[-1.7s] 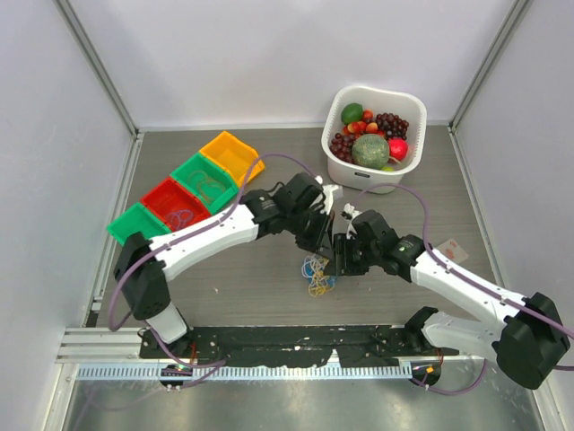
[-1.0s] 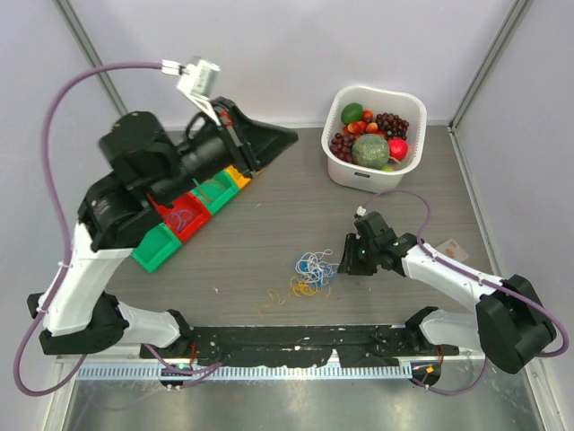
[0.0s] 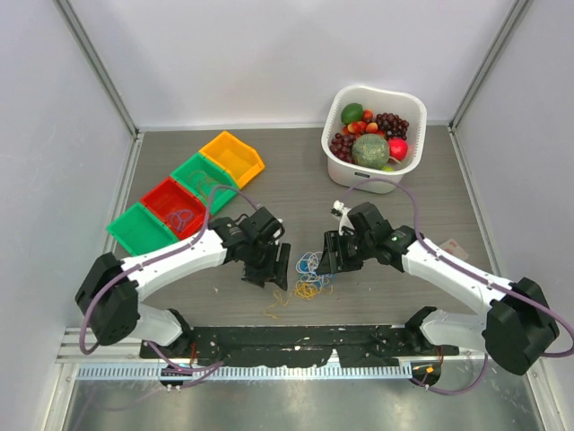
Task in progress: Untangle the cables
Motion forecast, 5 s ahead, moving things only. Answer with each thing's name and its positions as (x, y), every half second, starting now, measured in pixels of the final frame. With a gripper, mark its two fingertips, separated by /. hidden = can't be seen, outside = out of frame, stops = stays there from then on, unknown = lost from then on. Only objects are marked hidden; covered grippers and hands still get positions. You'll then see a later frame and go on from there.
yellow cable: (297, 293) (295, 293) (293, 246) (295, 192) (290, 190) (287, 183) (268, 174) (249, 166) (123, 187) (130, 138) (185, 178)
yellow cable: (311, 287) (311, 288) (322, 268) (350, 248) (358, 244) (365, 249) (374, 254) (383, 260) (382, 261) (370, 261) (364, 263)
white cable: (313, 268) (312, 269) (325, 261) (359, 253) (368, 246) stops
blue cable: (313, 273) (312, 273) (324, 264) (352, 252) (363, 248) stops
robot's left gripper: (265, 286)/(286, 287) (276, 297)/(281, 297) (291, 257)/(291, 257) (238, 138)/(238, 138) (258, 141)/(259, 141) (251, 135)/(251, 135) (186, 115)/(186, 115) (137, 94)/(137, 94) (46, 102)/(46, 102) (82, 94)/(82, 94) (179, 104)/(179, 104)
robot's right gripper: (318, 273)/(330, 271) (311, 276)/(325, 273) (312, 274)/(321, 273) (368, 250)/(377, 251) (340, 229)/(359, 228) (281, 241)/(293, 232) (344, 238)/(344, 238) (377, 250)/(377, 250) (382, 252)/(382, 252) (350, 242)/(368, 243) (332, 211)/(350, 210)

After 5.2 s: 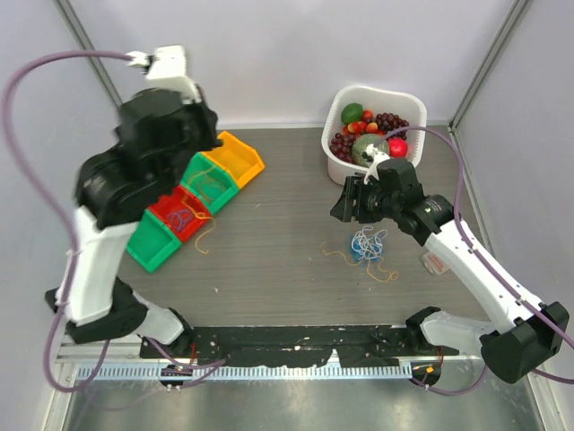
yellow cable: (199, 208) (218, 142) (228, 153) (231, 158) (232, 159) (232, 159) (232, 159) (232, 159) (232, 159) hidden hidden
yellow cable: (363, 265) (363, 265) (363, 265) (363, 265) (363, 265) (363, 265) (363, 265) (365, 267) (359, 218) (362, 149) (354, 127)
robot's left gripper: (213, 113)/(214, 113) (208, 115)/(208, 115) (217, 127)/(217, 127) (224, 133)/(224, 133) (217, 149)/(228, 143) (222, 162)/(243, 150) (258, 233)/(280, 227) (245, 240)/(267, 233) (261, 217)/(280, 212) (288, 147)/(299, 152) (361, 182)/(375, 194)
robot's right gripper: (333, 212)/(350, 212) (343, 228)/(360, 228) (347, 232)/(365, 232) (349, 233)/(367, 233) (348, 234)/(366, 234) (344, 240)/(361, 241) (335, 253)/(351, 249) (343, 264)/(347, 262) (329, 180)/(329, 180) (341, 97)/(341, 97) (324, 78)/(324, 78)

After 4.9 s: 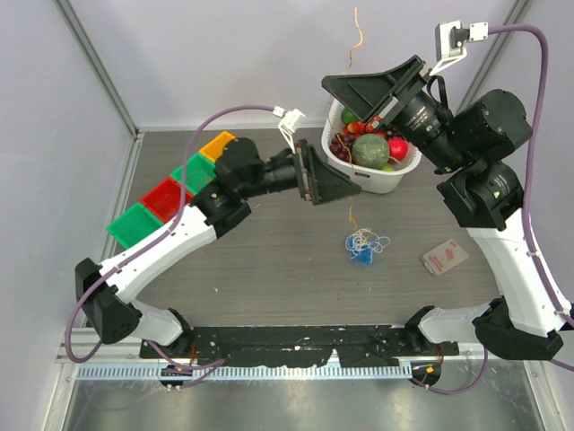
yellow cable: (350, 135) (365, 107) (382, 98) (408, 93) (421, 122) (409, 127) (403, 129) (397, 127) (394, 116) (396, 100) (395, 104)
white cable: (366, 242) (351, 237) (337, 222) (336, 215) (347, 254) (351, 266) (352, 267) (352, 267) (350, 265) (341, 260) (322, 257)
blue cable: (361, 251) (346, 250) (333, 227) (333, 221) (346, 251) (350, 265) (350, 266) (350, 266) (350, 266) (347, 265) (336, 260)
robot's left gripper: (349, 178)/(360, 186) (362, 178)/(378, 185) (365, 181)/(375, 185) (336, 190)/(346, 190) (312, 221)/(325, 220) (317, 185)/(336, 201) (357, 181)/(370, 209) (366, 191)/(373, 219) (378, 189)/(387, 209) (336, 227)/(343, 231) (313, 239)/(316, 241)
robot's right gripper: (325, 79)/(325, 79) (349, 53)/(349, 53) outside outside outside outside outside outside outside outside outside

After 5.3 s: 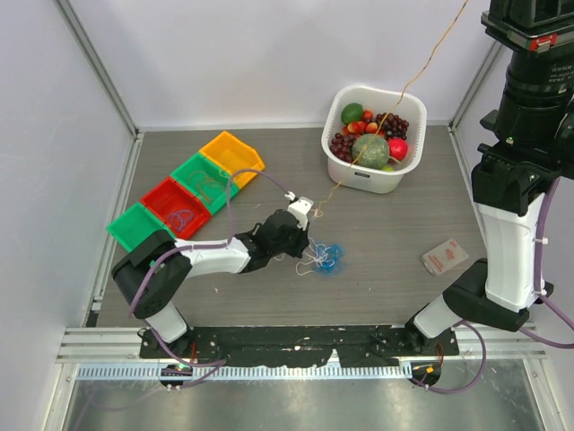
yellow cable: (397, 104) (414, 106) (440, 121) (461, 180) (458, 150) (376, 121) (394, 134) (398, 168) (356, 188) (319, 254) (311, 251)
white cable: (313, 255) (307, 253) (307, 250) (307, 245) (308, 249) (306, 254) (306, 261) (300, 265) (307, 262) stops
robot's left gripper: (306, 241)/(307, 242) (296, 241)/(296, 241) (296, 240)/(297, 240) (294, 244)/(294, 244) (288, 227)/(311, 237) (293, 201)/(319, 213) (246, 246)/(274, 257) (240, 261)/(267, 277) (277, 292)/(304, 285) (287, 282)/(313, 269) (288, 280)/(315, 265)
robot's right gripper: outside outside outside outside (431, 20)/(431, 20) (370, 81)/(370, 81) (392, 95)/(392, 95) (372, 109)/(372, 109) (342, 151)/(342, 151) (322, 253)/(322, 253) (310, 266)/(310, 266)

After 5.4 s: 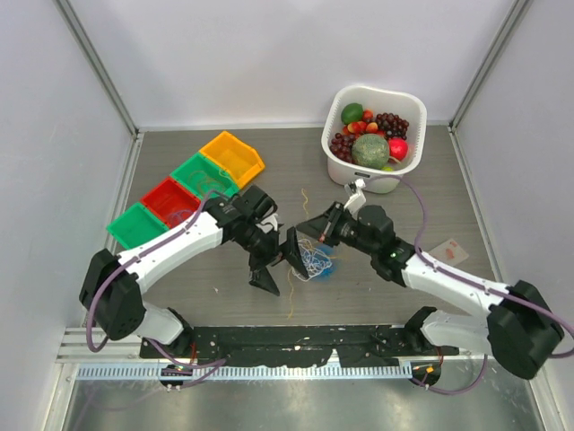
yellow cable: (306, 249) (324, 224) (328, 206) (332, 184) (330, 172) (317, 177) (304, 182) (299, 186) (302, 190) (301, 191) (310, 199)
robot's left gripper: (280, 293)/(308, 277) (289, 247)/(312, 248) (336, 191)/(357, 207) (346, 180)/(369, 204) (362, 177)/(362, 177) (313, 148)/(313, 148) (307, 159)/(307, 159) (304, 160)/(304, 159) (303, 160)/(303, 160) (300, 171)/(300, 171) (292, 191)/(298, 174)
robot's right gripper: (299, 225)/(299, 225) (316, 166)/(316, 166) (331, 121)/(331, 121) (329, 118)/(329, 118) (328, 115)/(328, 116) (340, 141)/(359, 148) (311, 201)/(327, 188) (298, 204)/(314, 187) (304, 196)/(322, 179) (311, 179)/(311, 179) (310, 164)/(311, 164)

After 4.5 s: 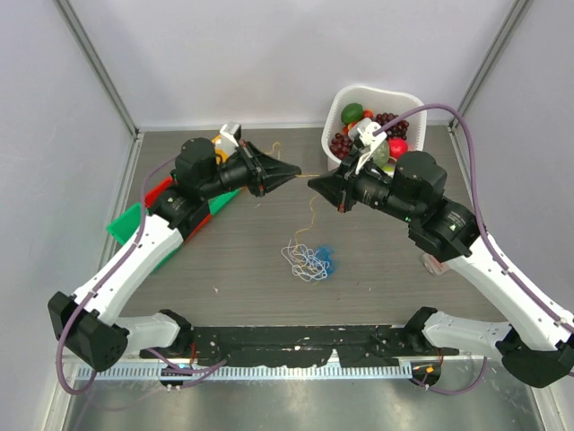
yellow cable: (300, 190) (309, 199) (312, 198) (313, 198) (309, 195) (297, 189) (287, 181) (290, 159) (294, 143) (311, 168) (324, 182)
white cable: (305, 261) (305, 261) (305, 261) (305, 260) (305, 260) (304, 259) (303, 258) (299, 254) stops
blue cable: (320, 261) (320, 261) (320, 261) (320, 261) (320, 261) (320, 261) (319, 260) (314, 256) (311, 254) (313, 258) (313, 258)
robot's left gripper: (298, 168)/(298, 168) (296, 189)/(302, 174) (245, 195)/(262, 194) (295, 162)/(320, 191) (318, 170)/(325, 177) (304, 163)/(305, 164) (289, 150)/(289, 150) (294, 149)/(294, 149) (290, 120)/(290, 120) (268, 167)/(279, 157) (244, 159)/(265, 167)
robot's right gripper: (311, 180)/(311, 180) (310, 167)/(310, 167) (327, 153)/(327, 153) (314, 165)/(315, 165) (315, 163)/(316, 163) (330, 181)/(355, 171) (299, 217)/(317, 200) (296, 193)/(300, 190) (323, 113)/(323, 113) (330, 147)/(330, 147) (347, 160)/(347, 160)

